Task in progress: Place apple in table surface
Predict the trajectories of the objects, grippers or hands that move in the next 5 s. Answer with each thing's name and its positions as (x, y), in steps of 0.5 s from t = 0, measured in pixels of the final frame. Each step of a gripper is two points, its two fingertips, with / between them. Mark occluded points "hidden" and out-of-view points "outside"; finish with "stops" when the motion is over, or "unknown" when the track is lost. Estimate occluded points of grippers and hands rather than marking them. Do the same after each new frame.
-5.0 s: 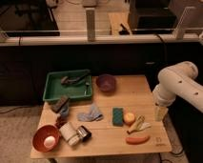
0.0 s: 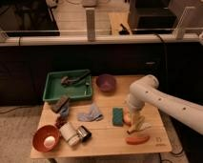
red-yellow apple: (129, 118) (129, 118) (129, 118) (129, 118) (129, 118) (129, 118) (128, 117) (129, 114) (131, 111) (132, 108) (131, 107)
robot's right gripper: (132, 122)/(123, 102) (131, 122)/(122, 103) (131, 122)/(121, 104) (131, 122)/(121, 104) (131, 123)/(121, 104) (130, 122)/(123, 105) (128, 119)/(123, 108) (128, 118)/(124, 109) (130, 115)/(125, 105) (134, 111)/(128, 100) (134, 111)/(127, 99)

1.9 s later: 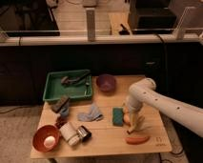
red-yellow apple: (129, 118) (129, 118) (129, 118) (129, 115) (130, 112) (132, 108) (131, 107) (130, 108) (130, 109) (130, 111) (129, 113)
robot's right gripper: (131, 123)/(121, 104) (131, 122)/(122, 105) (128, 119)/(123, 108) (128, 119)/(124, 109) (129, 116)/(125, 106) (133, 111)/(128, 101) (134, 111)/(127, 99) (133, 111)/(126, 99) (131, 112)/(126, 103) (131, 116)/(124, 103) (133, 119)/(122, 102)

